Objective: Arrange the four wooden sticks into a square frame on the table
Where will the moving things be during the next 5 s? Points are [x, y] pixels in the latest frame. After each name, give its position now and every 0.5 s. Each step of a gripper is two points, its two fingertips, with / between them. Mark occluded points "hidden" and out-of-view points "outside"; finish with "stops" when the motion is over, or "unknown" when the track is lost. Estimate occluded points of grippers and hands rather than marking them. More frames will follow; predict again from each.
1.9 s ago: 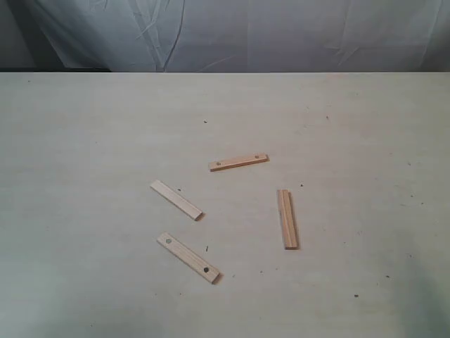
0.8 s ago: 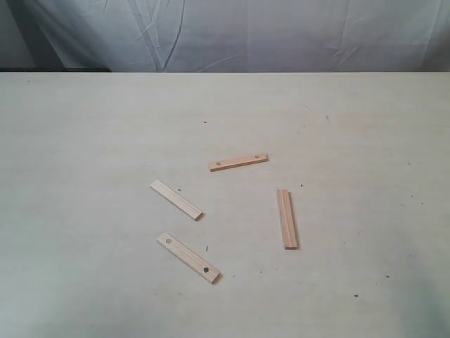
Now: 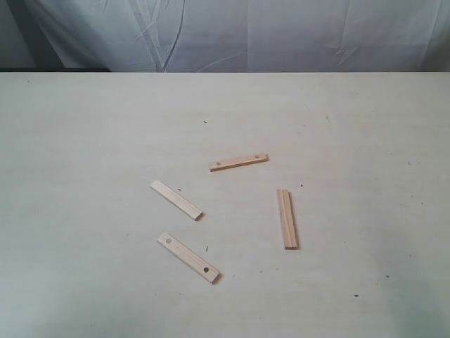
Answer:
robot's right gripper: outside outside [396, 164]/[396, 164] [293, 181]/[293, 181] [277, 208]/[295, 208] [281, 213]/[304, 213] [276, 211]/[299, 211] [261, 162]/[263, 162] [227, 171]/[227, 171] [221, 171]/[221, 171] [220, 162]/[220, 162]

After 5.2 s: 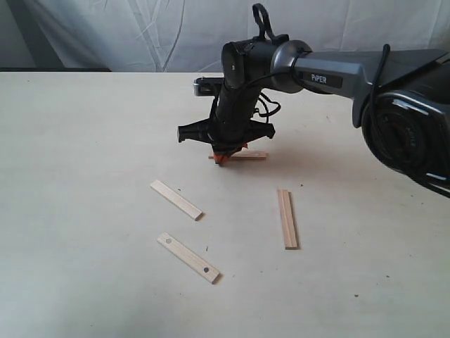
robot's left gripper: outside outside [30, 165]/[31, 165] [82, 153]/[82, 153] [23, 161]/[23, 161] [24, 162]/[24, 162] [24, 162]/[24, 162] [60, 149]/[60, 149] [151, 191]/[161, 191] [157, 209]/[177, 209] [164, 204]/[183, 203]
robot's right gripper: [219, 160]/[219, 160] [247, 129]/[247, 128] [290, 188]/[302, 188] [248, 196]/[248, 196] [204, 191]/[204, 191] [197, 211]/[197, 211] [186, 218]/[186, 218] [247, 164]/[247, 164] [277, 189]/[277, 189] [277, 187]/[277, 187] [280, 183]/[280, 183]

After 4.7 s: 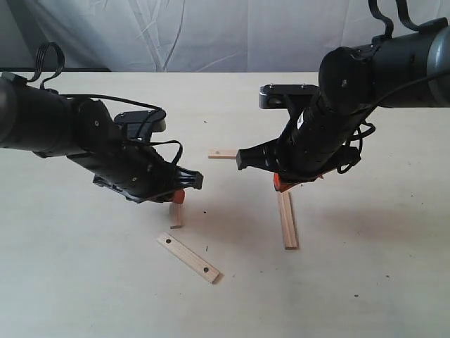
plain pale wooden stick: [175, 202] [175, 202] [175, 202] [175, 202] [175, 202] [174, 202] [171, 201] [164, 201] [156, 188] [154, 177] [160, 167]
robot's left gripper: [164, 198]/[183, 198] [164, 202]/[183, 201] [155, 186]/[175, 186] [146, 174]/[166, 174] [170, 175]/[190, 176] [156, 188]/[188, 189] [157, 201]/[186, 203] [166, 203]/[179, 203] [147, 187]/[161, 186] [147, 174]/[161, 174] [152, 166]/[165, 166]
robot's right gripper: [278, 185]/[278, 185] [281, 182]/[281, 182] [282, 179]/[282, 179] [304, 174]/[304, 174] [308, 175]/[308, 175] [308, 175]/[308, 175] [308, 175]/[308, 175] [292, 188]/[292, 188] [293, 201]/[317, 203] [276, 224]/[304, 226] [281, 226]/[295, 227]

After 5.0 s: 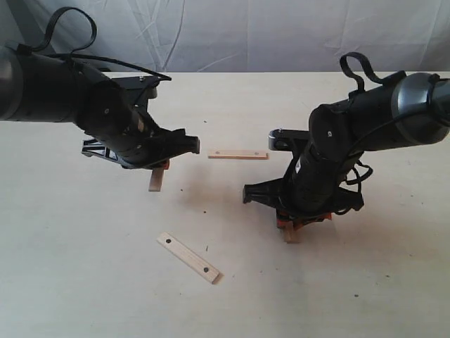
wooden stick with two dots: [238, 154] [238, 154] [237, 154] [237, 154] [235, 153] [232, 151] [232, 151] [232, 151] [229, 147] stops
plain pale wooden stick: [160, 167] [199, 156] [209, 163] [209, 163] [209, 165] [210, 167] [210, 167] [210, 167] [215, 166] stops
striped wooden stick: [288, 214] [262, 173] [261, 170] [261, 170] [261, 170] [265, 165] [267, 160] [256, 164] [254, 165] [252, 155] [248, 144]
robot's left gripper: [152, 166]/[165, 166] [193, 154]/[206, 153] [205, 163]/[217, 161] [205, 163]/[217, 161] [205, 163]/[217, 161] [189, 138]/[207, 134] [142, 123]/[143, 123] [139, 133]/[139, 133] [139, 132]/[139, 132] [139, 131]/[140, 131] [130, 128]/[130, 128]
robot's right gripper: [281, 226]/[295, 227] [256, 180]/[270, 181] [257, 177]/[270, 177] [256, 176]/[269, 176] [256, 176]/[270, 176] [257, 177]/[270, 177] [259, 166]/[272, 166] [250, 172]/[263, 173] [248, 175]/[260, 175] [246, 168]/[259, 169] [245, 145]/[257, 143]

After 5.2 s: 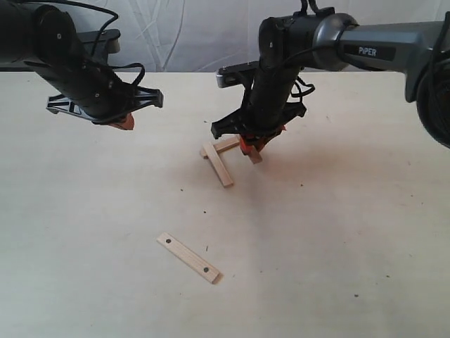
wooden stick with two dots: [227, 144] [231, 145] [234, 146] [234, 146] [241, 144] [246, 142] stops
plain pale wooden stick: [218, 165] [218, 165] [218, 165] [218, 165] [225, 161] [229, 159] stops
striped wooden stick: [247, 142] [248, 136] [250, 130] [254, 143] [257, 154] [257, 158] [259, 144] [261, 124] [270, 173] [273, 183] [272, 183]
robot's right gripper: [244, 151]/[255, 148] [248, 153]/[259, 149] [248, 138]/[259, 135] [255, 149]/[267, 147] [252, 166]/[268, 163] [242, 129]/[263, 127] [247, 163]/[267, 160] [253, 126]/[267, 125] [268, 188]/[281, 186] [255, 162]/[274, 162] [256, 186]/[279, 185]

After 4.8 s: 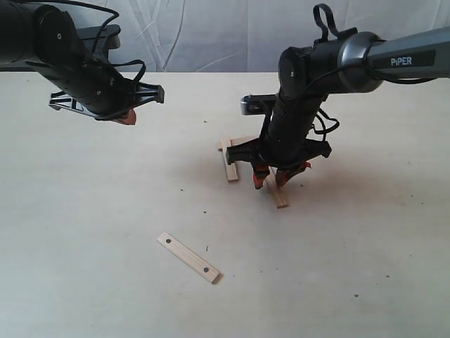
striped wooden stick: [274, 184] [270, 182] [266, 182] [263, 195] [259, 214] [259, 213] [257, 211] [252, 208] [252, 208] [256, 207] [267, 170]
robot's right gripper: [256, 184]/[279, 183] [255, 187]/[278, 185] [260, 184]/[272, 182] [265, 220]/[264, 208] [254, 195]/[263, 176] [284, 235]/[284, 234] [285, 202]/[286, 201] [263, 177]/[263, 177] [226, 191]/[255, 189] [247, 211]/[261, 211] [280, 142]/[292, 141]

